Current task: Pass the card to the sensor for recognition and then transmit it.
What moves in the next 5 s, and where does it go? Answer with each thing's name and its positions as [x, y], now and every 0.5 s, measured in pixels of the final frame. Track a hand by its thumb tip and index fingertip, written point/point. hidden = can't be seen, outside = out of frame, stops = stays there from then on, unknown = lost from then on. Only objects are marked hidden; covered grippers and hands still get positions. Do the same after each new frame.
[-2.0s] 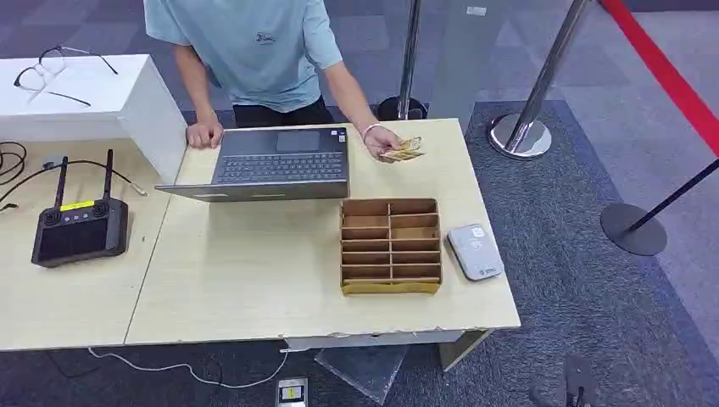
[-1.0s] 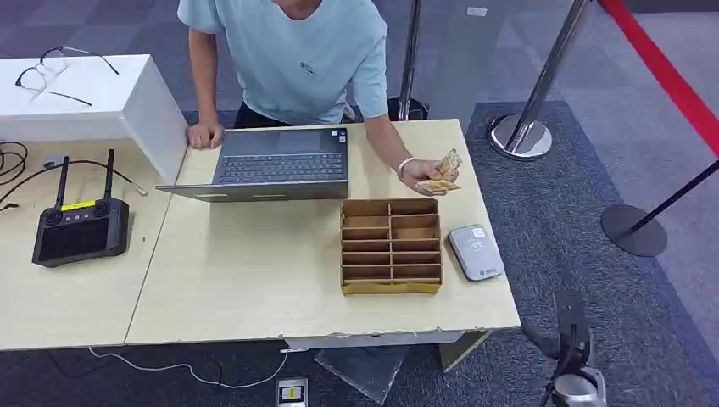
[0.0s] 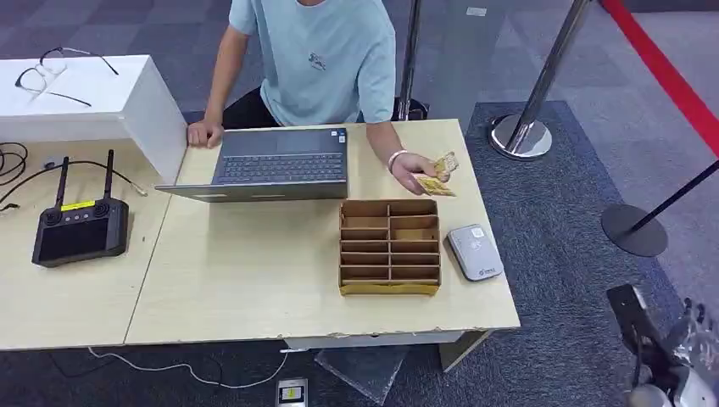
yellow card: [435, 186] [438, 180] [439, 179] [433, 185] [408, 176] [393, 189] [391, 206] [402, 210] [398, 215] [406, 226] [418, 238]
yellow card: [444, 165] [447, 165] [448, 166] [445, 174] [425, 167] [414, 179] [410, 194] hidden hidden hidden [358, 115]
robot hand: [636, 315]/[686, 301] [663, 281]/[716, 268] [621, 236]/[705, 191] [559, 211]/[638, 131] [468, 226]/[502, 134] [423, 240]/[427, 153] [409, 247]/[406, 166] [398, 255]/[394, 175] [395, 249]/[386, 194] [398, 242]/[393, 209] [402, 236]/[403, 224]
human hand on the right: [436, 171]/[445, 177] [438, 170]/[449, 177] [440, 170]/[451, 178] [434, 177]/[445, 184] [412, 171]/[428, 178] [395, 183]/[419, 186] [392, 198]/[415, 200] [398, 202]/[419, 202] [398, 203]/[418, 201] [384, 171]/[382, 164] [367, 130]/[337, 118]

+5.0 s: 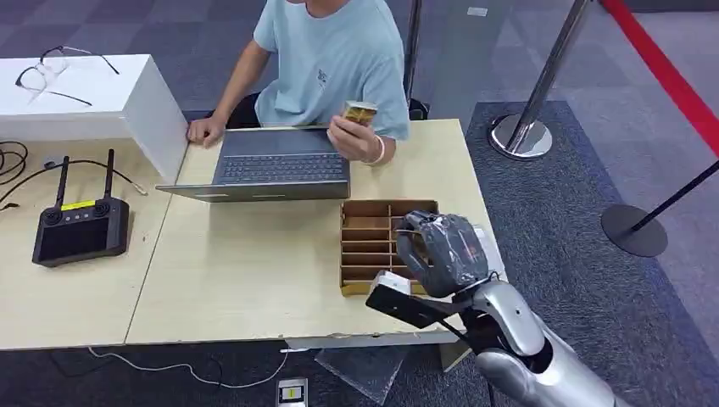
yellow card: [418, 238] [462, 229] [506, 220] [540, 201] [522, 150] [483, 152] [486, 153] hidden hidden hidden hidden
yellow card: [358, 115] [322, 97] [285, 79] [267, 75] [275, 85] [272, 93] [266, 101] [264, 97] [263, 100] [262, 105] [263, 112]
robot hand: [402, 236]/[403, 224] [452, 225]/[454, 213] [502, 214]/[504, 203] [537, 190]/[541, 180] [511, 141]/[517, 128] [469, 144]/[472, 130] [479, 153]/[483, 138] [509, 162]/[516, 146] [512, 177]/[519, 161] [488, 209]/[493, 197] [471, 221]/[475, 210]
human hand on the left: [221, 133]/[208, 145] [221, 132]/[207, 145] [220, 132]/[207, 144] [220, 132]/[207, 144] [236, 108]/[233, 121] [266, 89]/[262, 98] [267, 96]/[263, 104] [265, 91]/[260, 100] [259, 91]/[253, 98] [259, 98]/[252, 105] [261, 106]/[254, 112]
human hand on the right: [367, 130]/[337, 118] [329, 106]/[309, 100] [290, 82]/[281, 83] [271, 73]/[268, 79] [277, 83]/[275, 89] [271, 91]/[265, 98] [270, 100]/[263, 105] [269, 94]/[259, 101] [266, 98]/[258, 103] [266, 101]/[258, 107] [265, 108]/[258, 115]

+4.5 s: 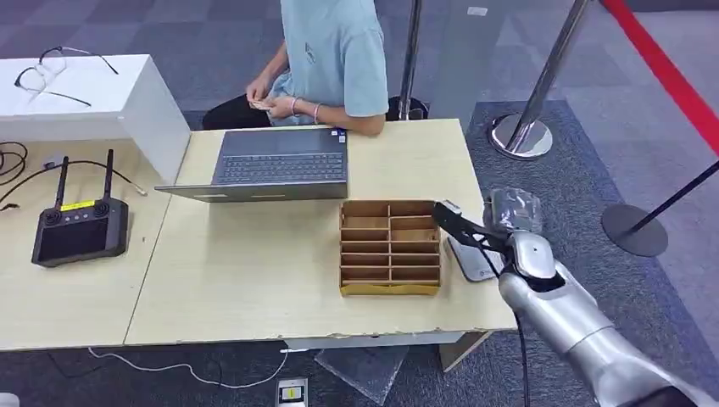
yellow card: hidden hidden hidden hidden hidden [441, 157] [397, 125] [343, 116] [316, 134] hidden [343, 143]
yellow card: [262, 105] [263, 112] [262, 113] [261, 112] [262, 105] [258, 95] [250, 90] [250, 90] [250, 90] stops
robot hand: [488, 209]/[493, 197] [471, 221]/[475, 210] [464, 225]/[470, 213] [457, 216]/[462, 205] [450, 195]/[455, 183] [429, 158]/[433, 146] [385, 125]/[388, 112] [332, 117]/[336, 102] [306, 136]/[308, 121] [314, 166]/[311, 131] [319, 184]/[316, 119]
human hand on the left: [259, 98]/[252, 105] [261, 106]/[254, 112] [261, 106]/[254, 113] [261, 105]/[254, 112] [260, 100]/[254, 108] [258, 90]/[251, 98] [253, 87]/[239, 96] [253, 88]/[238, 97] [254, 88]/[240, 96] [256, 89]/[241, 98] [246, 93]/[235, 105]
human hand on the right: [266, 101]/[258, 107] [265, 108]/[258, 115] [265, 109]/[258, 115] [265, 107]/[258, 114] [265, 99]/[257, 107] [278, 90]/[272, 99] [340, 103]/[343, 113] [361, 117]/[369, 130] [351, 137]/[357, 153] [349, 154]/[353, 172] [346, 155]/[351, 174]

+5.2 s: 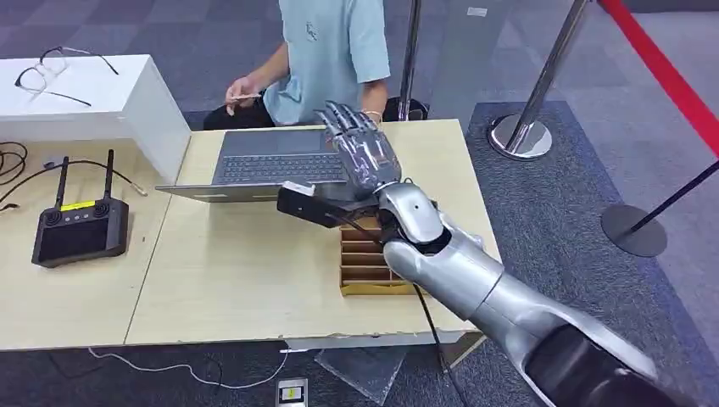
yellow card: [343, 143] [337, 164] [320, 161] [308, 161] [282, 133] [252, 99] [239, 103] [243, 106] hidden hidden hidden
yellow card: [244, 97] [236, 117] [224, 120] [217, 119] [228, 102] [244, 80] [231, 100] [222, 96] [288, 157] [353, 218] [366, 230]
gray laptop: [270, 166] [267, 165] [253, 163] [242, 161] stops
robot hand: [319, 188]/[317, 111] [325, 189]/[321, 108] [355, 189]/[342, 107] [373, 194]/[361, 118] [366, 209]/[363, 149] [353, 226]/[363, 186] [355, 230]/[367, 191] [359, 234]/[373, 196] [373, 236]/[381, 208] [386, 238]/[389, 221] [384, 240]/[387, 225]
human hand on the left: [238, 96]/[229, 109] [230, 113]/[219, 128] [216, 115]/[206, 131] [209, 114]/[199, 129] [219, 96]/[213, 108] [234, 74]/[233, 83] [225, 93]/[219, 100] [217, 87]/[207, 90] [279, 147]/[276, 150] [340, 208]/[345, 211] [294, 129]/[294, 138]
human hand on the right: [344, 152]/[348, 172] [340, 167]/[345, 183] [325, 167]/[323, 185] [315, 169]/[308, 189] [284, 140]/[277, 155] [247, 102]/[240, 111] [248, 101]/[239, 109] [247, 102]/[243, 110] [262, 101]/[258, 109] [278, 99]/[273, 108] [289, 119]/[285, 130]

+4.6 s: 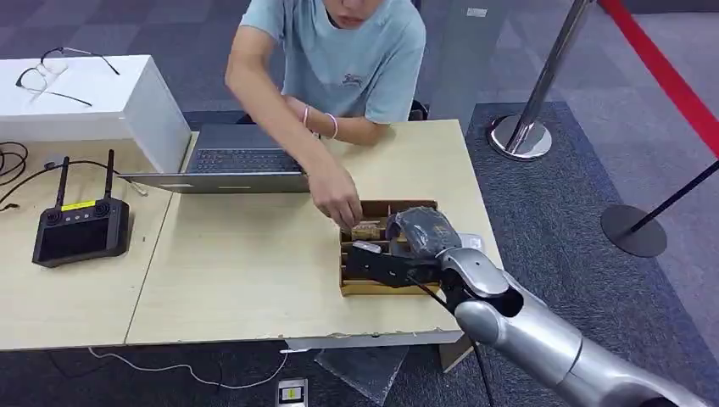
robot hand: [389, 238]/[391, 224] [383, 241]/[386, 225] [366, 249]/[372, 221] [354, 252]/[365, 224] [351, 249]/[364, 228] [349, 246]/[359, 226] [346, 242]/[355, 225] [347, 237]/[357, 220] [348, 237]/[361, 225] [355, 238]/[366, 227] [356, 221]/[360, 208]
human hand on the left: [353, 220]/[358, 223] [279, 106]/[277, 117] [237, 56]/[234, 70] [227, 58]/[227, 73] [235, 77]/[231, 89] [249, 101]/[238, 109] [254, 103]/[243, 111] [254, 105]/[243, 112] [254, 105]/[243, 112] [254, 105]/[243, 112] [245, 101]/[233, 106]
human hand on the right: [281, 99]/[276, 108] [291, 125]/[288, 135] [325, 180]/[327, 195] [331, 195]/[342, 211] [310, 146]/[316, 158] [290, 81]/[283, 87] [290, 91]/[283, 98] stops

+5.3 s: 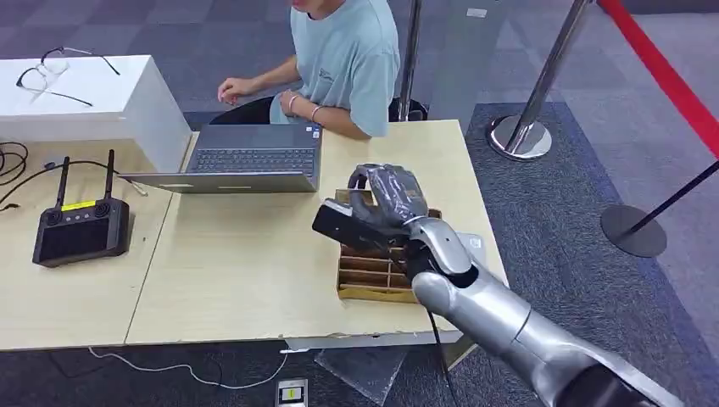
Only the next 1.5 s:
yellow card: [355, 197] [355, 171] [356, 146] [356, 126]
robot hand: [355, 199]/[353, 183] [356, 175]/[354, 160] [357, 151]/[356, 136] [358, 132]/[357, 117]
human hand on the left: [231, 94]/[219, 96] [272, 104]/[264, 108] [313, 115]/[309, 121] [346, 123]/[345, 132]

